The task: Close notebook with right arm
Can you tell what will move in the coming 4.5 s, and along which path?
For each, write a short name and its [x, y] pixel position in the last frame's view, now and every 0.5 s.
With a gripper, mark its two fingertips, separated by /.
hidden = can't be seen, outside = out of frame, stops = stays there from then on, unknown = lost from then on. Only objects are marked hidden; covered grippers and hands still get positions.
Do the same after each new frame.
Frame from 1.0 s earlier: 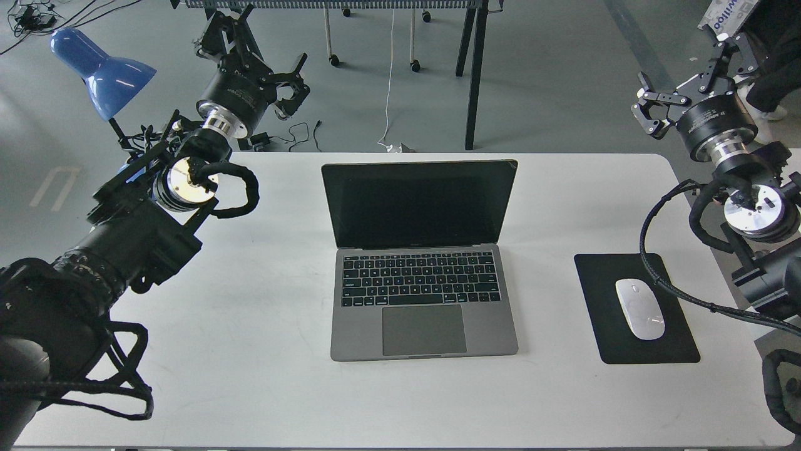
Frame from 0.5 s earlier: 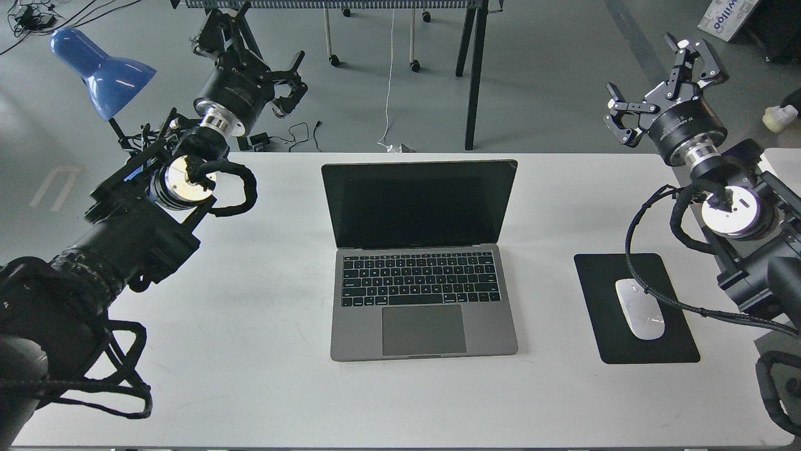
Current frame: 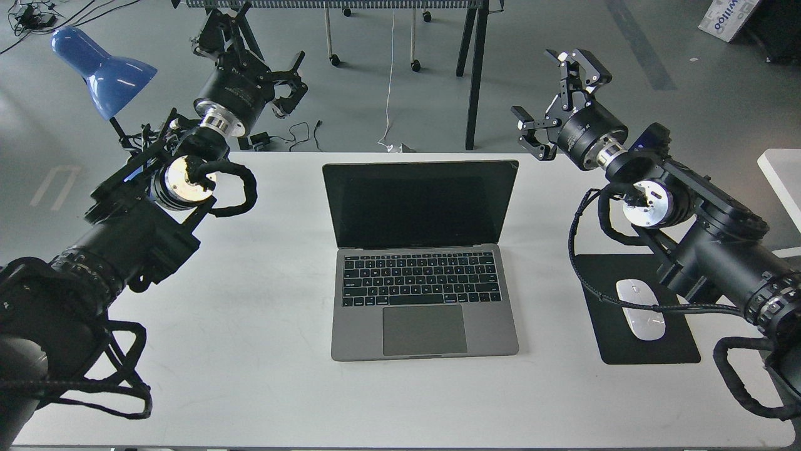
grey laptop: [422, 261] [422, 261] [422, 264] [422, 276] [423, 291] [423, 300] stops
robot's right gripper: [548, 52]/[517, 104] [539, 19]/[508, 73] [498, 63]/[476, 114] [473, 88]/[455, 139] [468, 119]/[456, 170] [460, 154]/[453, 205] [465, 189]/[460, 238] [460, 235]/[460, 282] [447, 255]/[450, 300] [451, 222]/[452, 268]

